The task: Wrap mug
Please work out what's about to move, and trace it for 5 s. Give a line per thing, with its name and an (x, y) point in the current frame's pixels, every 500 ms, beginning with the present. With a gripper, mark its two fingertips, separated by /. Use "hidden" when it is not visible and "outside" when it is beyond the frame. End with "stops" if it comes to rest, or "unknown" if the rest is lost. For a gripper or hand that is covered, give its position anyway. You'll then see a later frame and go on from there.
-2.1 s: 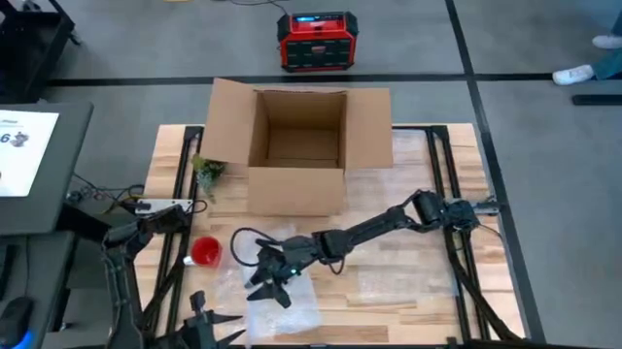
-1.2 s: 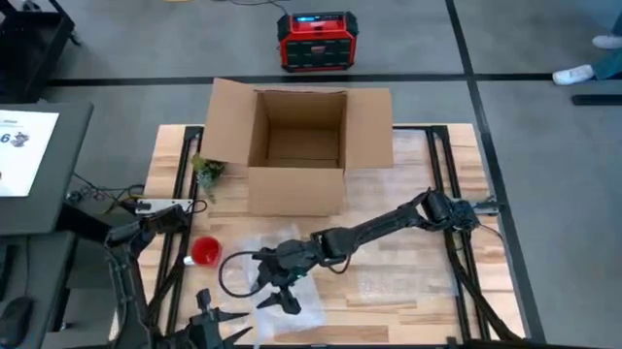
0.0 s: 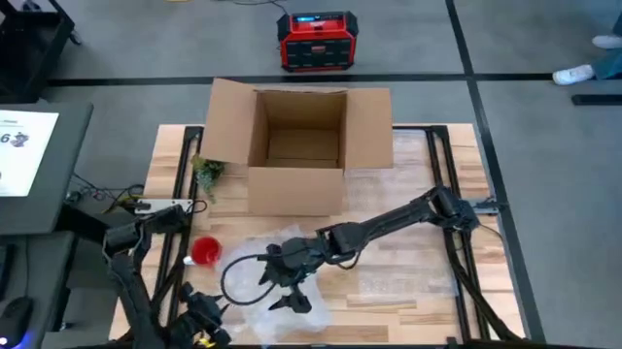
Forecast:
left gripper: (224, 296)/(230, 304) (239, 297)/(244, 307) (258, 265)/(260, 270) (259, 260)/(261, 264) (255, 263)/(258, 268) (266, 264)/(268, 269) (274, 247)/(278, 254) (269, 245)/(273, 252) (267, 248)/(271, 255) (269, 248)/(273, 254) (272, 248)/(276, 252)
right gripper: (259, 283)/(269, 309) (268, 263)/(275, 288) (290, 301)/(293, 314) (292, 302)/(297, 319) (288, 289)/(297, 315) (289, 292)/(301, 320) (287, 304)/(294, 333) (280, 294)/(290, 329) (282, 294)/(289, 334) (285, 293)/(291, 333) (288, 291)/(294, 329)

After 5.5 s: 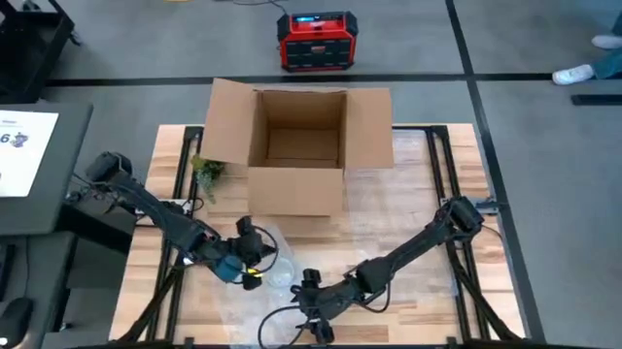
clear bubble wrap sheet: (264, 284) (266, 284) (271, 285) (278, 287) (280, 287) (281, 287) (285, 274) (290, 271) stops
left gripper: (275, 248)/(278, 251) (273, 240)/(276, 245) (264, 241)/(267, 246) (250, 248)/(252, 253) (249, 255)/(252, 260) (260, 276)/(263, 281) (277, 269)/(280, 274) (291, 271)/(293, 276) (286, 268)/(289, 271) (282, 276)/(285, 280) (276, 282)/(278, 286)
right gripper: (292, 289)/(296, 326) (290, 288)/(297, 323) (282, 277)/(290, 308) (273, 257)/(281, 284) (276, 255)/(281, 276) (275, 257)/(279, 275) (271, 254)/(275, 269) (284, 254)/(287, 270) stops

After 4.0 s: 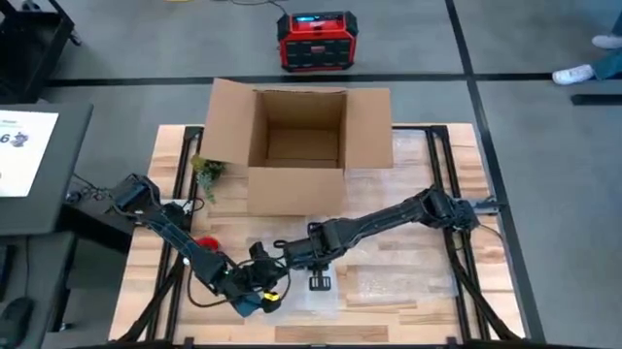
left gripper: (286, 268)/(289, 271) (282, 276)/(285, 280) (276, 282)/(278, 286) (259, 284)/(261, 289) (287, 274)/(289, 278) (293, 272)/(294, 275) stops

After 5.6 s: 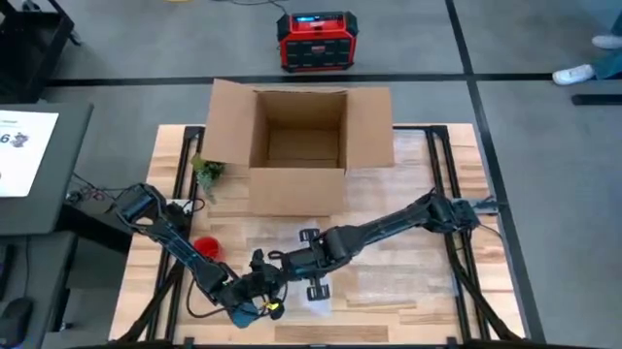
left gripper: (293, 272)/(294, 275) (293, 271)/(294, 274) (292, 271)/(294, 274) (292, 271)/(294, 274) (292, 271)/(294, 274) (292, 271)/(294, 274) (292, 271)/(294, 274) (289, 272)/(291, 276) (285, 274)/(287, 277) (281, 276)/(283, 279) (279, 276)/(281, 280)
right gripper: (283, 259)/(287, 276) (286, 254)/(289, 269) (287, 254)/(290, 270) (288, 255)/(291, 271) (290, 255)/(293, 270) (293, 256)/(296, 270) (296, 260)/(299, 274) (297, 260)/(300, 274) (297, 257)/(300, 271) stops

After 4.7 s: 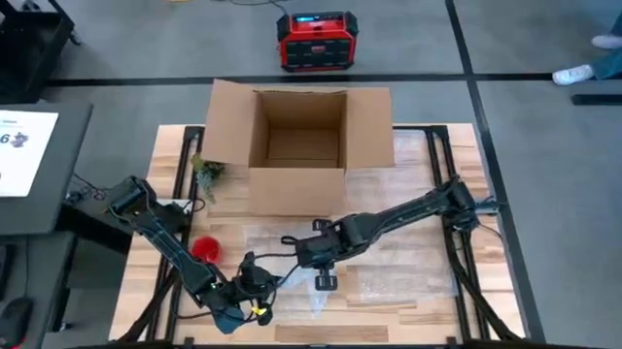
left gripper: (280, 276)/(282, 280) (278, 276)/(280, 280) (278, 276)/(280, 280) (278, 276)/(280, 280) (280, 278)/(282, 282) (284, 277)/(286, 281) (289, 267)/(291, 270) (290, 265)/(292, 269) (286, 274)/(288, 278) (286, 274)/(288, 278) (278, 288)/(280, 292)
right gripper: (298, 252)/(300, 267) (294, 253)/(296, 268) (294, 255)/(295, 270) (308, 252)/(310, 269) (295, 256)/(297, 272) (289, 258)/(291, 272) (296, 250)/(298, 264) (288, 258)/(291, 272) (287, 259)/(290, 273) (294, 255)/(295, 269) (297, 254)/(299, 268)

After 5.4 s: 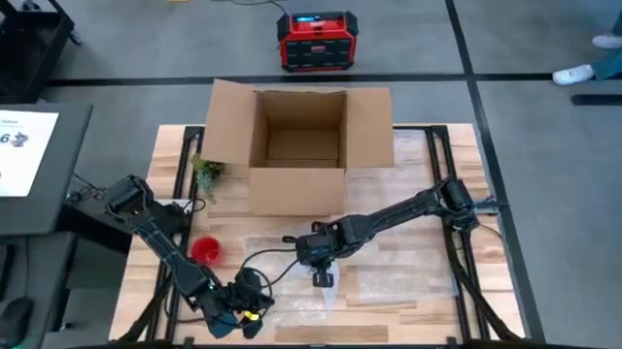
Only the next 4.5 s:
clear bubble wrap sheet: (292, 276) (293, 276) (294, 276) (297, 277) (300, 276) (304, 274) (308, 271) stops
left gripper: (272, 299)/(274, 302) (245, 298)/(247, 303) (250, 284)/(251, 294) (260, 281)/(261, 291) (271, 278)/(272, 288) (287, 270)/(287, 282) (304, 259)/(302, 273) (310, 256)/(308, 266) (313, 255)/(311, 264) (302, 257)/(301, 265)
right gripper: (299, 253)/(301, 267) (315, 254)/(319, 270) (342, 294)/(344, 307) (348, 299)/(350, 313) (349, 301)/(351, 314) (343, 297)/(345, 311) (332, 296)/(334, 310) (320, 301)/(321, 315) (307, 298)/(308, 311) (307, 291)/(308, 303)

